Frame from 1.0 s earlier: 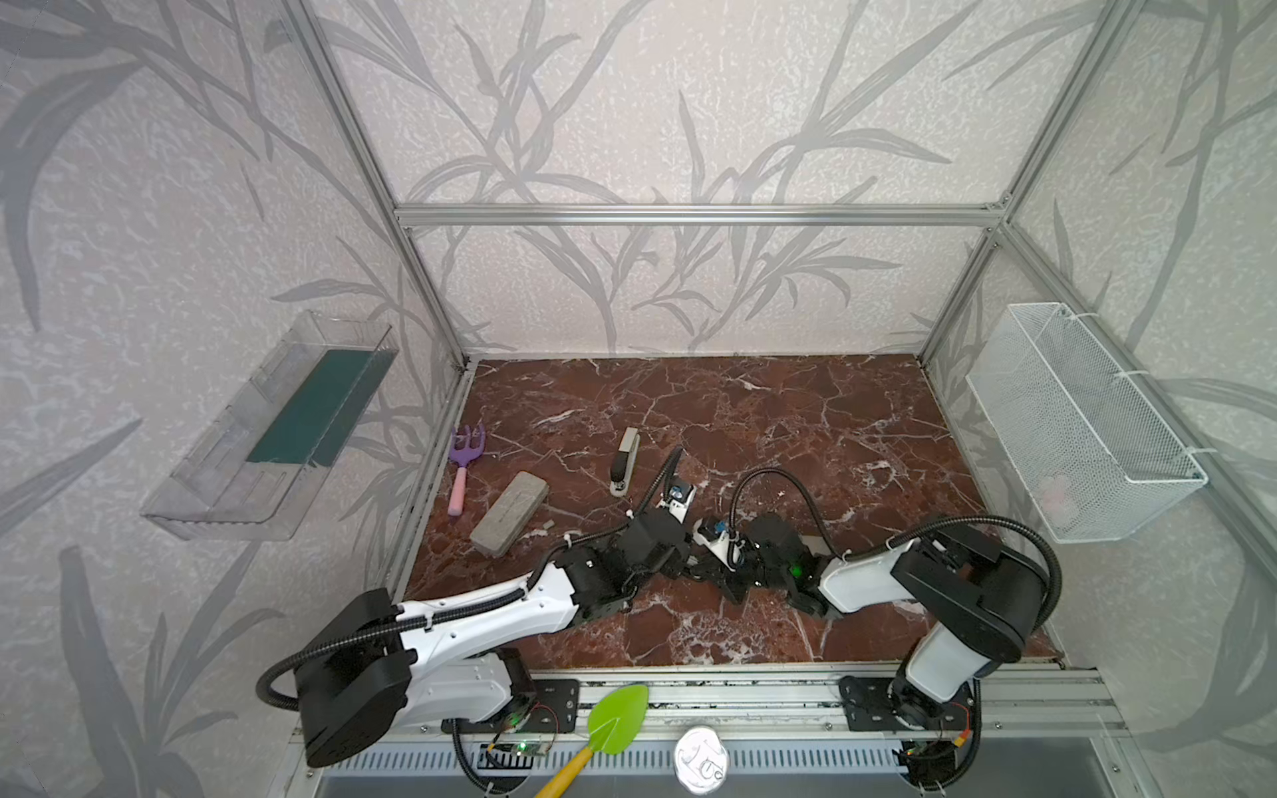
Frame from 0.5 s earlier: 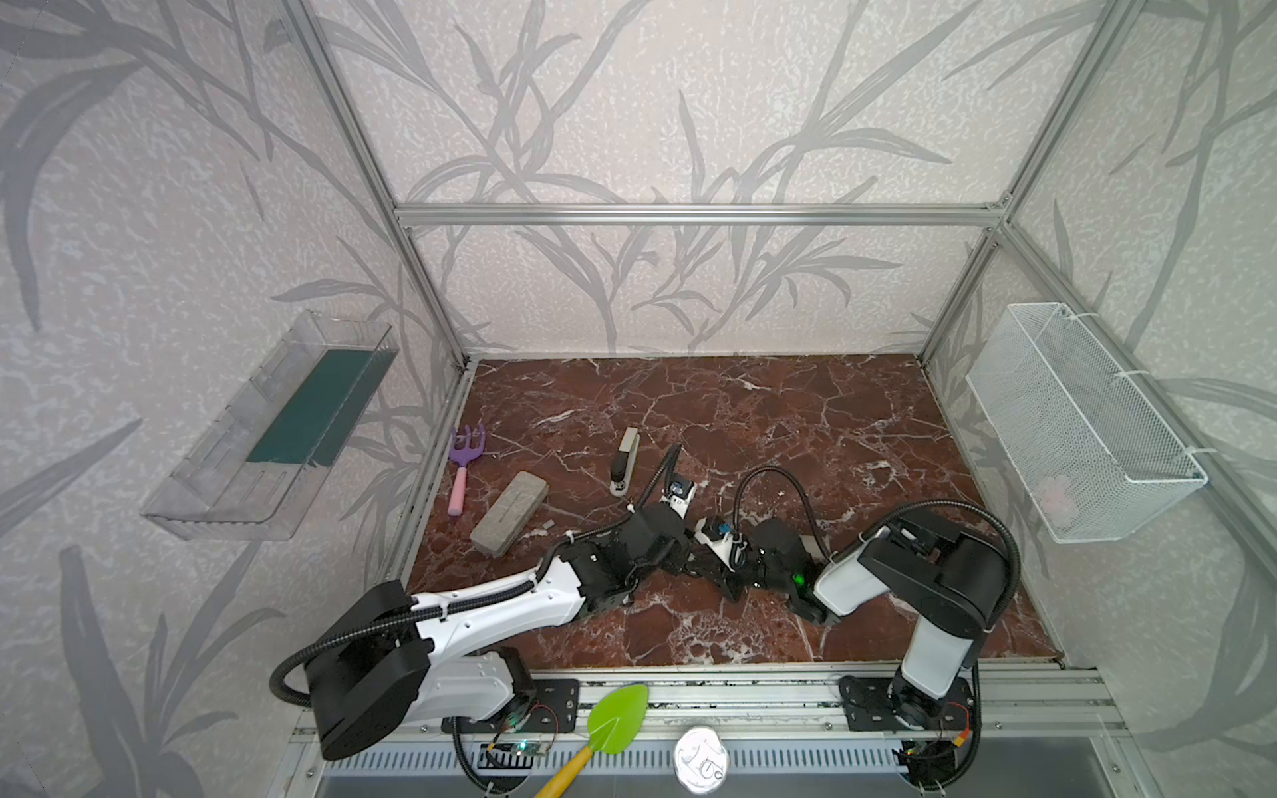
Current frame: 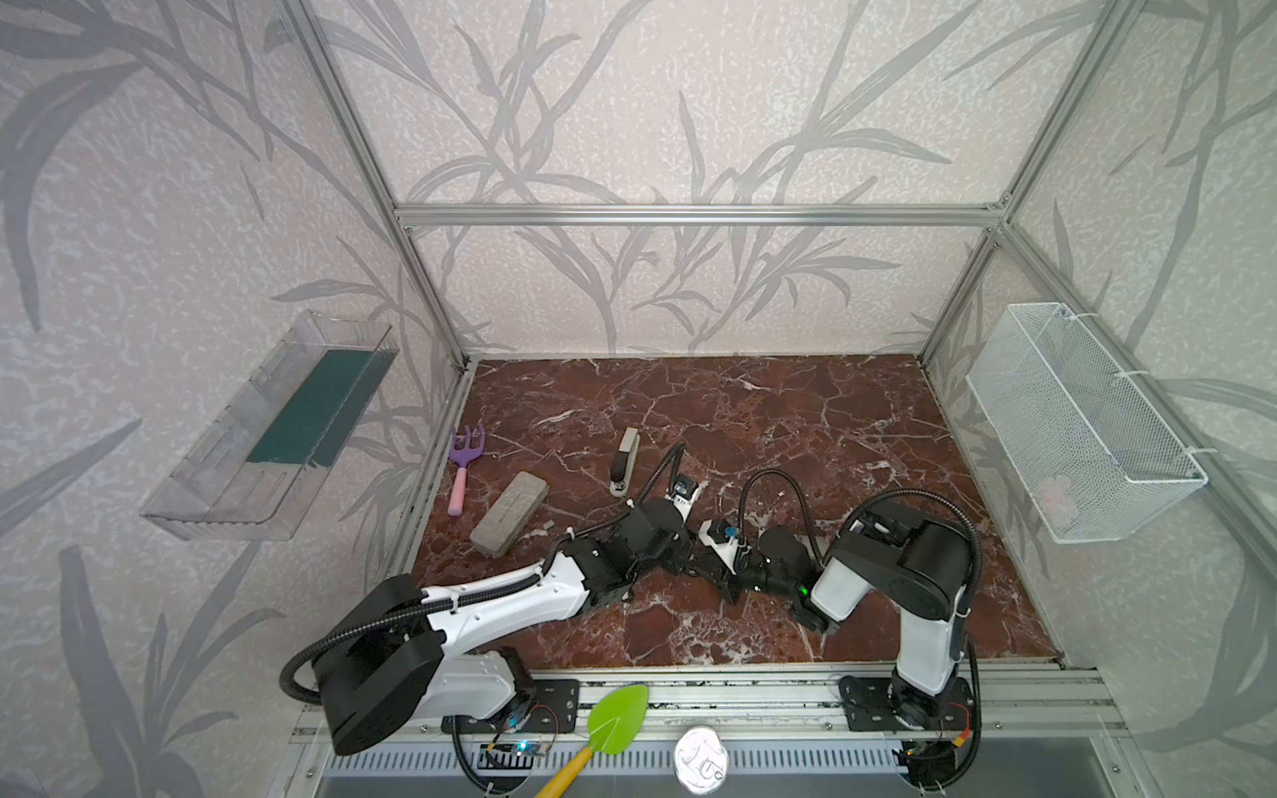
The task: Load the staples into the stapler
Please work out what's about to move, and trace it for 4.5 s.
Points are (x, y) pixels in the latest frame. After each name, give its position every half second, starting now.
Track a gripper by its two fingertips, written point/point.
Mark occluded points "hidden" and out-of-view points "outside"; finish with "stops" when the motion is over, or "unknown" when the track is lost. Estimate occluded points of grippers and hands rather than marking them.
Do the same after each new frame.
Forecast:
black stapler: (702, 563) (702, 567) (692, 521) (674, 479) (664, 463) stops
robot's left gripper: (681, 523)/(701, 536) (695, 573)/(714, 587) (651, 560)/(673, 570) (594, 529)/(623, 526) (583, 525)/(611, 519) (580, 509)/(615, 500) (550, 486)/(599, 470) (477, 492)/(527, 474) (495, 485)/(540, 474) (494, 470)/(541, 459)
robot's right gripper: (689, 561)/(692, 556) (692, 546)/(695, 541) (703, 532)/(707, 528) (685, 485)/(690, 482) (670, 481)/(684, 474) (696, 467)/(719, 456) (759, 479)/(803, 466) (852, 474)/(906, 478) (834, 476)/(882, 477) (824, 465)/(871, 462)

